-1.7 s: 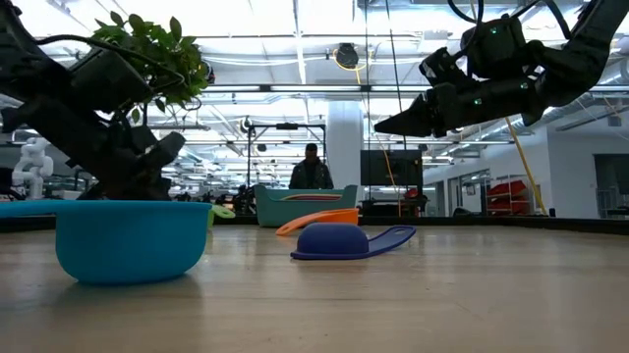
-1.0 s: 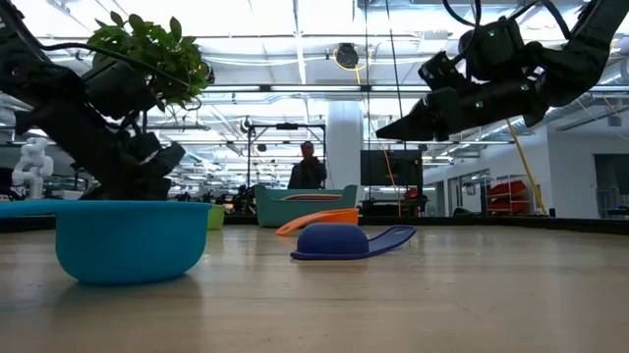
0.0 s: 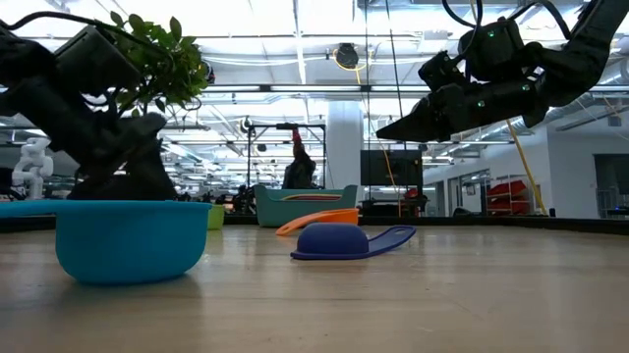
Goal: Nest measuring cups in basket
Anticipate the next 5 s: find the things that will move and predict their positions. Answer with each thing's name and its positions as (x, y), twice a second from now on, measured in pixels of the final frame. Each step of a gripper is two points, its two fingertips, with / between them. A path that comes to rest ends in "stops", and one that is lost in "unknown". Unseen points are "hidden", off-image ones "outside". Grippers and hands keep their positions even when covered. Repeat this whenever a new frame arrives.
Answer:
green measuring cup: (204, 217) (204, 217) (204, 217) (204, 217) (204, 217) (204, 217) (204, 217) (204, 217) (213, 207) (243, 167) (273, 127)
robot's left gripper: (154, 218)/(177, 198) (157, 216)/(179, 200) (161, 229)/(177, 213) (170, 221)/(182, 208) (173, 217)/(191, 197) (178, 212)/(195, 190) (173, 222)/(191, 203) (190, 225)/(208, 207) (204, 222)/(205, 221) (228, 167)/(228, 166) (242, 152)/(242, 152)
robot's right gripper: (378, 134)/(378, 134) (378, 134)/(378, 134) (378, 134)/(378, 134) (378, 134)/(378, 134) (378, 134)/(378, 134) (378, 134)/(378, 134) (378, 134)/(378, 134) (378, 134)/(378, 134) (378, 135)/(378, 135) (368, 144)/(368, 144) (345, 110)/(345, 115)

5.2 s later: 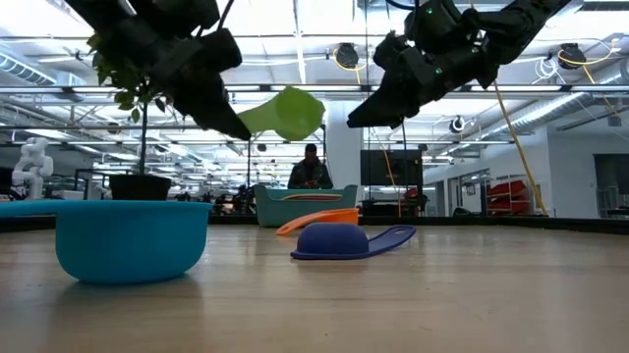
green measuring cup: (283, 114) (284, 112) (289, 121) (293, 130) (293, 129) (292, 131) (303, 130) (320, 122) (315, 135) (313, 156) (319, 174)
robot's left gripper: (248, 137)/(248, 137) (245, 139)/(245, 139) (251, 161)/(251, 161) (251, 162)/(251, 162) (255, 159)/(254, 159) (255, 159)/(254, 159) (246, 153)/(246, 159) (224, 117)/(229, 124) (222, 113)/(227, 118) stops
robot's right gripper: (350, 118)/(349, 123) (342, 102)/(340, 108) (332, 111)/(330, 117) (338, 113)/(334, 120) (335, 115)/(333, 119) (334, 119)/(334, 119) (340, 119)/(340, 119) (351, 112)/(351, 112) (337, 127)/(337, 127) (337, 151)/(337, 151) (339, 162)/(339, 162)

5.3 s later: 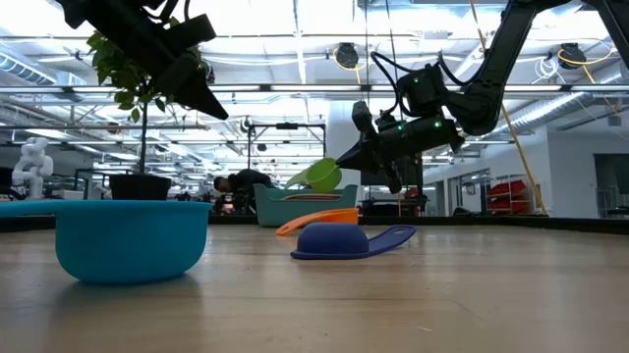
green measuring cup: (317, 176) (317, 191) (316, 201) stops
robot's left gripper: (224, 113)/(228, 118) (226, 113)/(230, 116) (230, 111)/(233, 112) (237, 101)/(240, 98) (252, 48)/(253, 31) (234, 72)/(228, 53) outside outside outside outside outside
robot's right gripper: (339, 164)/(339, 164) (339, 169)/(340, 171) (342, 171)/(346, 176) (336, 137)/(341, 144) (368, 112)/(369, 119) (402, 138)/(400, 146) (407, 136)/(406, 147) (444, 119)/(437, 136) (451, 118)/(443, 135) (452, 126)/(444, 142) (452, 126)/(443, 141)

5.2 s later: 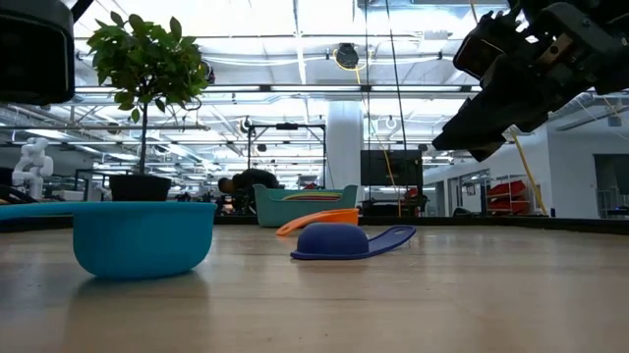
large teal measuring cup: (127, 234) (121, 234) hidden hidden hidden hidden hidden hidden (260, 0) stops
robot's right gripper: (445, 129)/(437, 142) (432, 132)/(426, 143) (414, 95)/(405, 104) (396, 40)/(387, 34) (369, 44)/(361, 23) outside outside outside outside outside outside

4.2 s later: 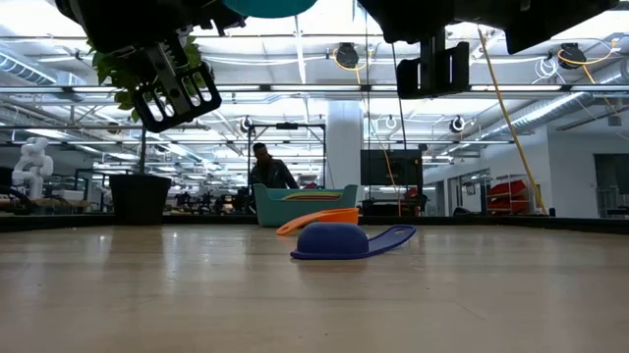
large teal measuring cup: (260, 0) (257, 0) (255, 0) (239, 15) (225, 60) (265, 117) (308, 147) (314, 158) (310, 164) (306, 171) (310, 181)
robot's left gripper: outside outside outside outside (166, 59)/outside (230, 106)/(225, 72) (231, 116)/(241, 109) (234, 147)/(247, 139) (236, 149)/(248, 140) (234, 151)/(244, 142) (232, 153)/(241, 143)
robot's right gripper: outside outside outside outside (311, 38)/(311, 38) (313, 107)/(313, 107) (334, 130)/(334, 130) (335, 145)/(335, 145) (326, 163)/(326, 163) (325, 154)/(325, 154) (330, 167)/(330, 167)

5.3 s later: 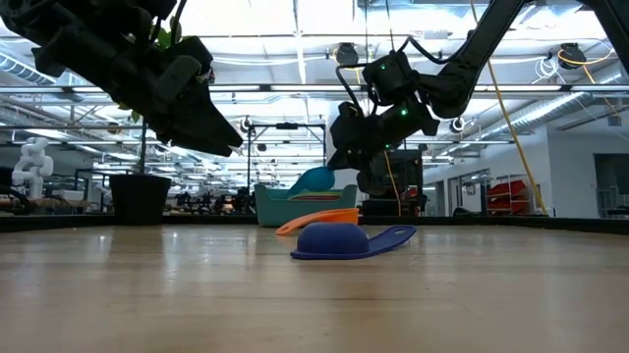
large teal measuring cup: (313, 182) (314, 187) (316, 190) (314, 199) stops
orange measuring cup: (324, 221) (324, 221) (324, 221) (324, 221) (324, 221) (324, 221) (324, 221) (324, 221) (317, 212) (326, 167) (339, 113)
robot's left gripper: (232, 153)/(241, 143) (230, 156)/(239, 146) (230, 157)/(239, 144) (236, 149)/(244, 131) (251, 145)/(260, 133) (278, 183)/(294, 187) (291, 213)/(309, 220) (292, 229)/(310, 235) (301, 236)/(307, 237) (302, 210)/(302, 210) (301, 145)/(301, 145)
robot's right gripper: (332, 168)/(332, 166) (335, 176)/(334, 169) (338, 179)/(336, 168) (344, 154)/(345, 145) (360, 151)/(360, 144) (385, 143)/(383, 135) (399, 125)/(398, 118) (398, 124)/(398, 118) (396, 121)/(396, 116) (393, 124)/(392, 119) (392, 126)/(388, 119)

